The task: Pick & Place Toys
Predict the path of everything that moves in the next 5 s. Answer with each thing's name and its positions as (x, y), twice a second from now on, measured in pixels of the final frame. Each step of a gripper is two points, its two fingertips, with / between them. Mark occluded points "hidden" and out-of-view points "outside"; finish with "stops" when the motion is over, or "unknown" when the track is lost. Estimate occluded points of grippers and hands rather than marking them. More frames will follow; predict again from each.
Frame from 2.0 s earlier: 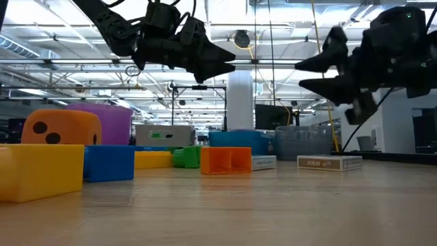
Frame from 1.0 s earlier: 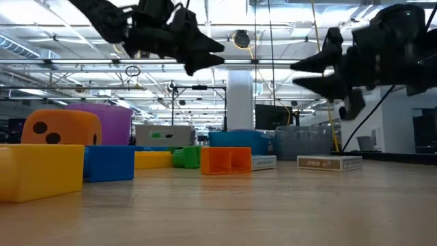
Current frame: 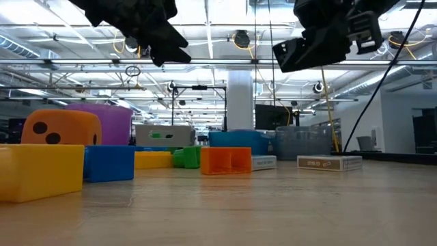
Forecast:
brown and white card box: (329, 163) (329, 163) (329, 163) (329, 163) (329, 163) (329, 163) (329, 163) (330, 163) (311, 145) (291, 116) (284, 97)
robot's left gripper: (192, 59)/(188, 45) (205, 58)/(202, 44) (208, 53)/(206, 39) (206, 58)/(203, 44) (205, 58)/(203, 44) (205, 59)/(202, 45) (205, 59)/(202, 45) (205, 59)/(202, 45) (205, 58)/(202, 45) (205, 62)/(203, 51) (203, 55)/(205, 46)
robot's right gripper: (294, 66)/(282, 69) (306, 69)/(291, 74) (311, 92)/(288, 91) (326, 125)/(292, 123) (351, 150)/(305, 144) (349, 154)/(303, 147) (356, 168)/(309, 159) (352, 168)/(314, 161) (326, 153)/(295, 142) (294, 119)/(278, 108) (278, 92)/(283, 87)

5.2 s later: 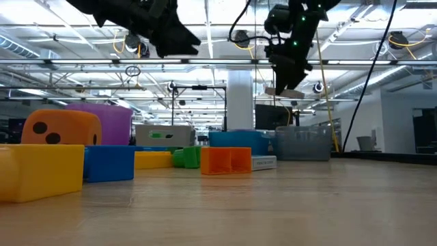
brown and white card box: (285, 93) (290, 105) (292, 119) (295, 132) hidden hidden hidden hidden hidden hidden hidden
robot's left gripper: (200, 51)/(201, 43) (194, 62)/(197, 54) (194, 62)/(197, 54) (194, 62)/(197, 54) (194, 62)/(197, 53) (194, 63)/(197, 54) (195, 60)/(198, 51) (201, 45)/(204, 36) (212, 30)/(216, 19) (230, 50)/(236, 42) (211, 59)/(213, 50)
robot's right gripper: (280, 94)/(290, 94) (281, 104)/(295, 107) (283, 121)/(297, 123) (285, 135)/(298, 135) (287, 147)/(298, 146) (285, 143)/(297, 141) (277, 114)/(289, 115) (245, 58)/(246, 70) (275, 88)/(273, 92) (281, 95)/(279, 95) (267, 85)/(267, 87)

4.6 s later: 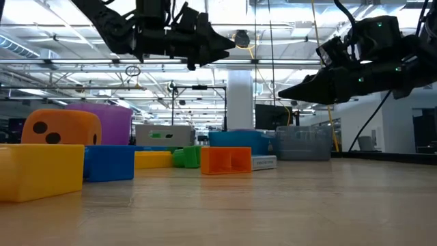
robot's left gripper: (229, 51)/(235, 43) (199, 63)/(201, 54) (132, 102)/(142, 96) (95, 115)/(116, 111) (88, 131)/(109, 132) (70, 138)/(93, 143) (71, 142)/(93, 148) (71, 147)/(92, 153) (76, 148)/(88, 151) (80, 146)/(85, 149) (101, 119)/(106, 119)
robot's right gripper: (281, 95)/(279, 95) (262, 81)/(262, 83) (257, 75)/(258, 78) (257, 76)/(258, 79) stops

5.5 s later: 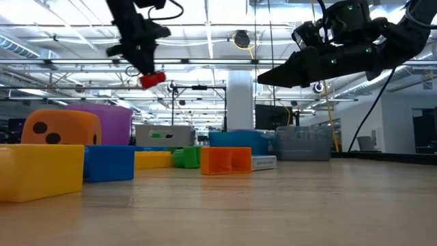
red toy block: (152, 80) (169, 111) (167, 127) (164, 134) (164, 134) (164, 134) (164, 134) (164, 134) hidden hidden hidden
robot's left gripper: (151, 78)/(155, 77) (168, 108)/(171, 108) (166, 126)/(168, 127) (165, 130)/(167, 131) (166, 130)/(168, 131) (166, 129)/(168, 130) (166, 130)/(168, 130) (167, 130)/(168, 130) (165, 129)/(170, 131) (148, 100)/(153, 99) (128, 57)/(135, 52)

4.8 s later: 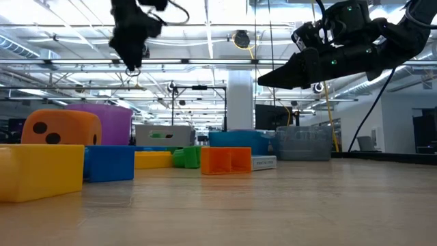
dark blue toy block: (150, 154) (150, 154) (150, 154) (150, 154) (150, 154) (150, 154) (150, 154) (150, 154) (150, 154) (152, 138) (173, 93)
robot's left gripper: (131, 72)/(137, 68) (135, 49)/(140, 42) (149, 84)/(154, 76) (138, 121)/(144, 120) (142, 131)/(148, 131) (142, 149)/(145, 153) (145, 150)/(148, 153) (144, 153)/(147, 156) (145, 160)/(147, 163) (158, 137)/(159, 137) (183, 85)/(184, 85)

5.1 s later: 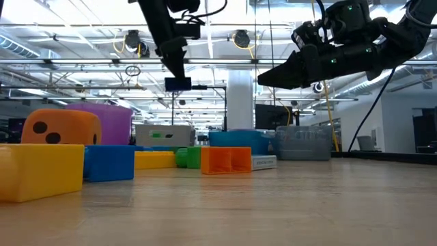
dark blue toy block: (178, 84) (168, 109) (167, 119) (166, 130) (166, 136) hidden hidden hidden hidden hidden hidden
robot's left gripper: (184, 83)/(185, 83) (173, 106)/(175, 107) (168, 133)/(171, 135) (168, 133)/(171, 135) (167, 132)/(171, 135) (176, 93)/(180, 94) (178, 41)/(181, 34) (196, 52)/(197, 42) (192, 62)/(195, 55) (194, 40)/(197, 35) (189, 51)/(187, 45)
robot's right gripper: (258, 79)/(258, 83) (258, 79)/(258, 83) (258, 79)/(258, 83) (258, 79)/(258, 83) (258, 79)/(258, 83) (258, 79)/(258, 83) (258, 81)/(258, 83) (258, 83)/(259, 85) stops

